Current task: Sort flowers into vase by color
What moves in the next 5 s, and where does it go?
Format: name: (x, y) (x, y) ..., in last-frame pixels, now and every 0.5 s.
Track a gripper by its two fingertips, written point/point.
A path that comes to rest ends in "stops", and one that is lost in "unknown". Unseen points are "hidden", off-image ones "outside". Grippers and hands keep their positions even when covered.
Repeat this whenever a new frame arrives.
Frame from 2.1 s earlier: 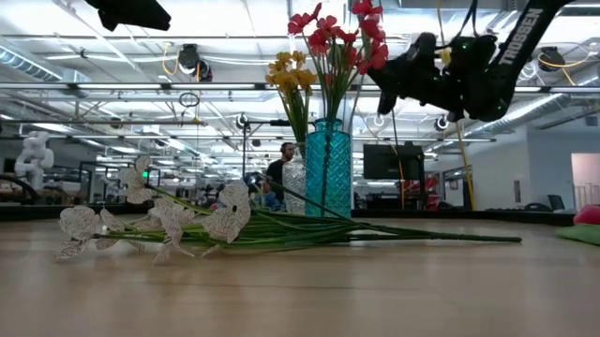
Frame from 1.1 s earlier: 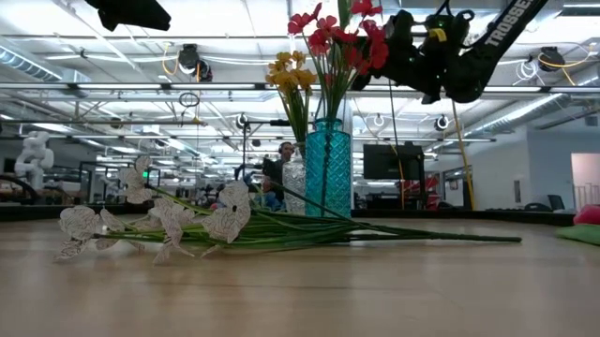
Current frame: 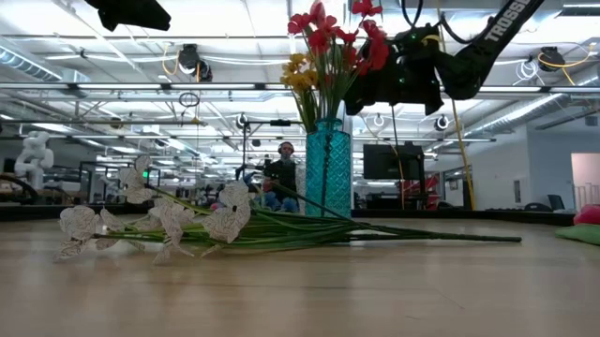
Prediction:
pink tulip: (323, 89) (319, 107) (316, 119) stops
red tulip: (585, 225) (585, 225) (585, 225) (585, 225) (585, 225) (585, 225) (585, 225) (585, 225) (586, 225) (465, 130) hidden
robot's left gripper: (169, 27)/(169, 20) (169, 27)/(169, 20) (169, 27)/(169, 20) (176, 12)/(177, 4) (176, 14)/(178, 7) (172, 32)/(174, 27) (172, 32)/(173, 27) (173, 31)/(174, 25) (180, 34)/(181, 28) (185, 33)/(187, 28) (186, 34)/(188, 28)
robot's right gripper: (316, 83)/(316, 83) (314, 95)/(314, 97) (326, 82)/(326, 88) (382, 114)/(388, 121) (437, 139)/(438, 140) (451, 140)/(451, 140) (562, 138)/(562, 138) outside (598, 263)/outside (447, 147)/(448, 148) outside

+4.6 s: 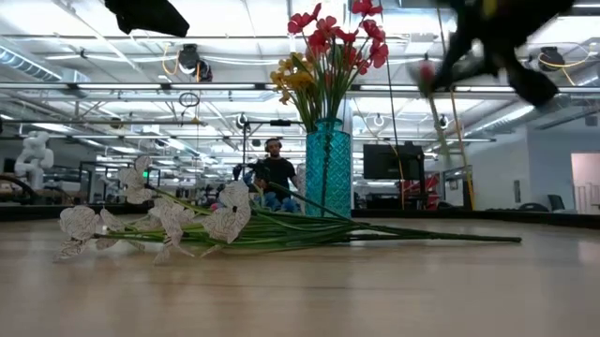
blue glass vase: (328, 175) (328, 175) (328, 175) (328, 175) (354, 178) stops
red flower bunch: (335, 94) (335, 94) (335, 94) (335, 94) (352, 101) (348, 99) stops
red tulip: (435, 107) hidden (325, 19) (325, 30) (323, 49) (326, 61) (334, 54) (347, 56) (357, 66) (361, 75) (361, 75)
robot's left gripper: (186, 33)/(187, 28) (186, 34)/(188, 28) (186, 34)/(188, 28) (186, 34)/(188, 28) (186, 34)/(188, 28) (186, 34)/(187, 28) (186, 34)/(187, 28) (186, 33)/(188, 28) (193, 19)/(196, 12) stops
robot's right gripper: (423, 93)/(423, 93) outside outside outside (317, 45)/(318, 45) (317, 54)/(318, 54) (319, 30)/(325, 35) outside outside outside (439, 52)/(446, 62)

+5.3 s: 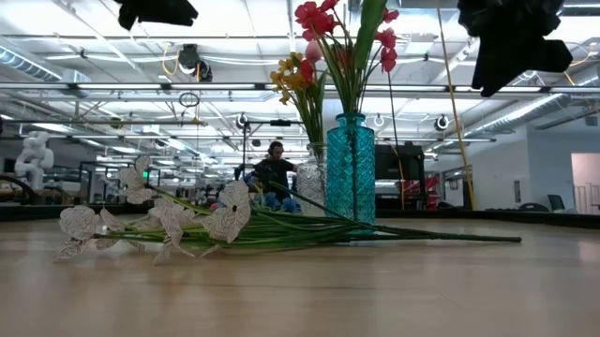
pink tulip: (146, 224) (146, 224) (146, 224) (146, 216) (145, 209) (176, 124) (231, 26) (265, 22) (281, 31) (288, 43) (292, 66)
robot's left gripper: (192, 23)/(197, 16) (181, 121)/(192, 116) (151, 176)/(164, 176) (139, 214)/(151, 216) (148, 216)/(149, 216) (181, 128)/(181, 128) outside outside (278, 15)/(278, 15) (288, 31)/(288, 31) (289, 52)/(289, 51)
robot's right gripper: (475, 90)/(483, 97) (469, 93)/(476, 99) (468, 93)/(475, 98) (465, 92)/(473, 97) (466, 92)/(472, 97) (465, 93)/(470, 97) (473, 97)/(478, 100) stops

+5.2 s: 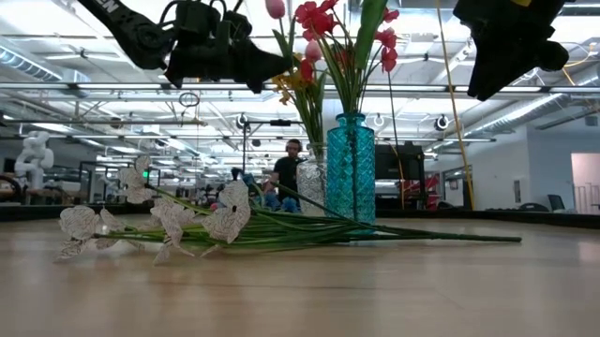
pink tulip: (293, 77) (294, 78) (292, 82) (292, 89) (292, 103) (292, 108) stops
red tulip: (189, 218) (189, 218) (189, 218) (189, 218) (189, 218) (189, 218) (189, 218) (189, 218) (189, 218) (189, 218) (186, 137)
robot's left gripper: (290, 63)/(289, 61) (293, 65)/(292, 63) (291, 72)/(290, 69) (293, 76)/(289, 65) (283, 81)/(282, 70) (270, 101)/(271, 91) (229, 132)/(237, 123) (196, 178)/(212, 173) (189, 215)/(206, 213) (186, 215)/(187, 215) (194, 134)/(194, 134)

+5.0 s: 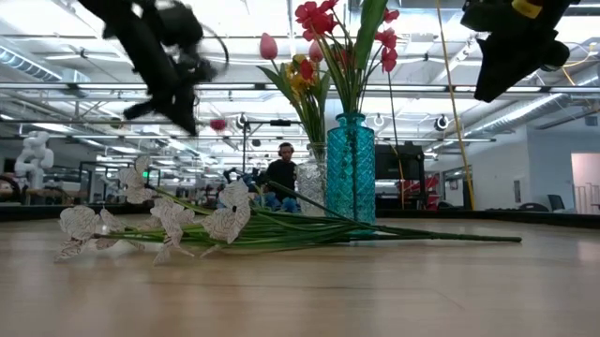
red tulip: (186, 137) (228, 26) (269, 23) (310, 19) (325, 24) (334, 31) (346, 41) (358, 51) (362, 54) (357, 54) (352, 64)
robot's left gripper: (194, 134)/(194, 134) (238, 3)/(238, 3) outside outside outside outside outside (359, 16)/(359, 14) (362, 15)/(363, 13) (357, 10)/outside (336, 8)/outside

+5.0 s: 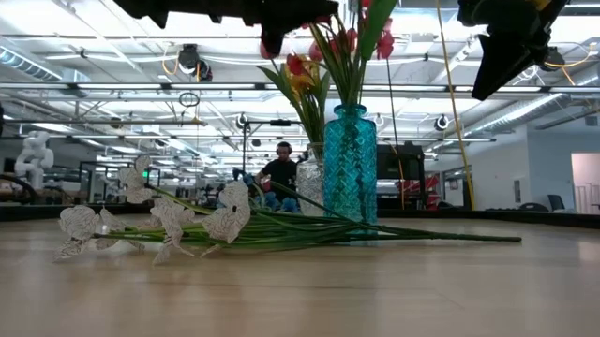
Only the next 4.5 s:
blue glass vase: (350, 176) (350, 176) (350, 176) (350, 176) (350, 176) (350, 176) (346, 176) (340, 175) stops
red tulip: (363, 71) (363, 71) (363, 71) (363, 71) (363, 71) (363, 71) (358, 71) hidden hidden (349, 73)
robot's left gripper: (336, 8)/outside outside (214, 29)/(210, 13) (160, 35)/(149, 19) (138, 30)/(124, 10) (133, 27)/(118, 6) (133, 27)/(118, 6) (132, 27)/(116, 6) (129, 25)/(112, 4) (121, 28)/(103, 7)
robot's right gripper: (474, 99)/(478, 100) (485, 102)/(488, 104) (535, 85)/(537, 92) (494, 27)/(494, 27) (360, 121)/(360, 121) (291, 142)/(290, 145) (271, 139)/(274, 143) (255, 176)/(261, 174) (237, 217)/(254, 210) (146, 183)/(196, 205)

